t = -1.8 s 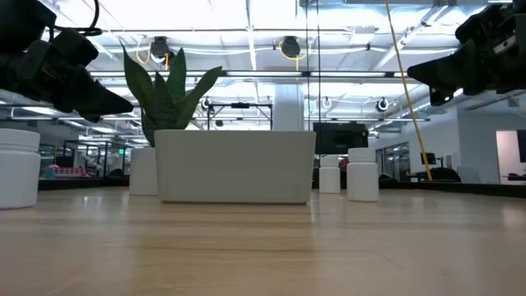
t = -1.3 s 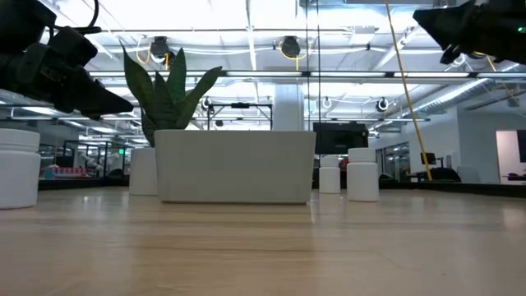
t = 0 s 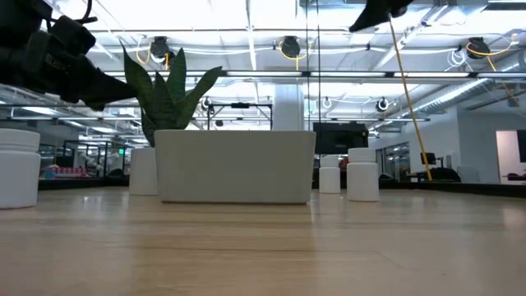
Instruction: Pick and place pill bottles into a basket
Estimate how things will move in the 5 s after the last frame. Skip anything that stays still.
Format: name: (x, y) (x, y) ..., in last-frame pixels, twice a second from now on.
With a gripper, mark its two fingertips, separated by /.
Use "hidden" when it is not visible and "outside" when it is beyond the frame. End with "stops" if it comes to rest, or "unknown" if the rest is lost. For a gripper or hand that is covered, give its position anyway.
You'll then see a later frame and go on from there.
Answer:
robot's left gripper: (137, 92)/(135, 90) (135, 102)/(132, 99) (134, 105)/(132, 102) (133, 107)/(131, 105) stops
robot's right gripper: (349, 34)/(349, 34) (339, 87)/(339, 87) (340, 91)/(343, 91) (341, 90)/(349, 94) (344, 107)/(348, 108) (331, 126)/(335, 125) (325, 129)/(329, 133) (327, 126)/(333, 134) (339, 152)/(344, 155) (331, 153)/(337, 156) (324, 152)/(330, 155)

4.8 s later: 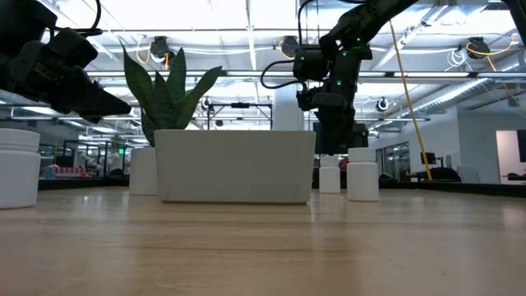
white pill bottle: (330, 174) (330, 174) (330, 174) (330, 174) (328, 174) hidden hidden (260, 103) (228, 115) hidden hidden
robot's right gripper: (326, 153)/(332, 156) (325, 153)/(331, 156) (324, 155)/(331, 157) (329, 164)/(335, 166) (328, 163)/(331, 165) (315, 156)/(317, 158) (287, 106)/(290, 111) (268, 85)/(271, 92) (231, 96)/(233, 103) (219, 121)/(220, 128) (238, 135)/(238, 142)

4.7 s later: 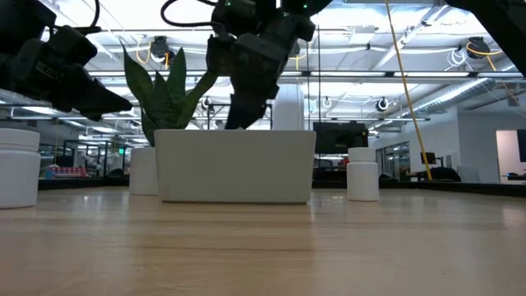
robot's right gripper: (231, 132)/(232, 139) (243, 142)/(243, 147) (248, 154)/(248, 158) (245, 152)/(244, 157) (242, 153)/(242, 157) (236, 149)/(235, 154) (236, 150)/(235, 155) (235, 120)/(235, 125) (288, 48)/(293, 56) (344, 118)/(349, 123) (349, 127)/(356, 135)

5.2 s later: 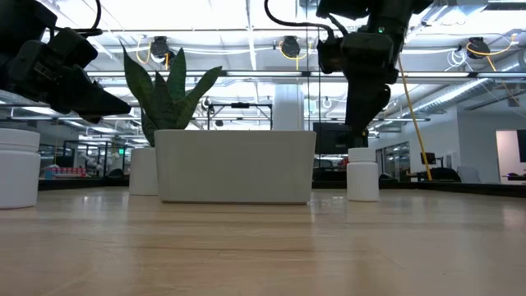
white pill bottle: (362, 174) (362, 174) (362, 174) (347, 168) (331, 162) (299, 131) (285, 114) (272, 104) (267, 123) hidden hidden
white rectangular basket: (235, 167) (235, 167) (235, 167) (235, 167) (235, 167) (209, 166) (205, 166) (203, 165) (206, 165) stops
robot's right gripper: (349, 124)/(355, 134) (357, 143)/(363, 152) (355, 153)/(361, 162) (352, 155)/(358, 164) (337, 151)/(340, 156) (295, 104)/(297, 111) (280, 70)/(283, 79) (267, 90)/(268, 99) (262, 105)/(262, 114) (258, 146)/(259, 153) (256, 146)/(256, 153)

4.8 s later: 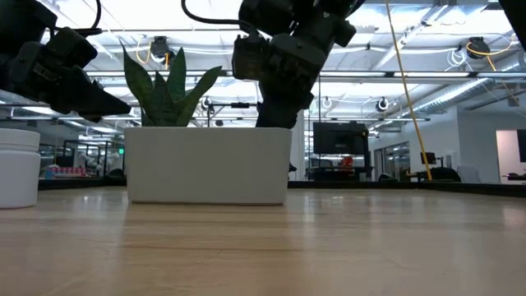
white rectangular basket: (208, 166) (208, 166) (208, 166) (225, 166) stops
robot's right gripper: (255, 146)/(255, 153) (261, 148)/(261, 155) (264, 149)/(263, 156) (264, 141)/(263, 156) (266, 80)/(268, 97) (382, 68)/(389, 83) (480, 72)/(489, 82) outside outside outside (517, 130)/(515, 137)

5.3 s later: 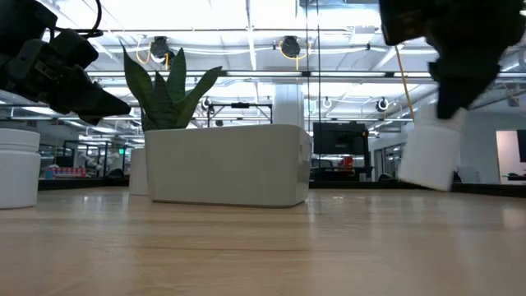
white pill bottle: (433, 147) (327, 62) (304, 74) (280, 86) (281, 100) (283, 113) (284, 123) hidden hidden hidden hidden
robot's right gripper: (439, 114)/(440, 124) (334, 41)/(337, 53) (300, 59)/(304, 70) (287, 71)/(291, 79) (292, 95)/(294, 101) (290, 94)/(292, 100) (291, 120)/(293, 125) (295, 139)/(296, 143) (295, 150)/(296, 154) (289, 153)/(290, 156) (281, 152)/(283, 156)

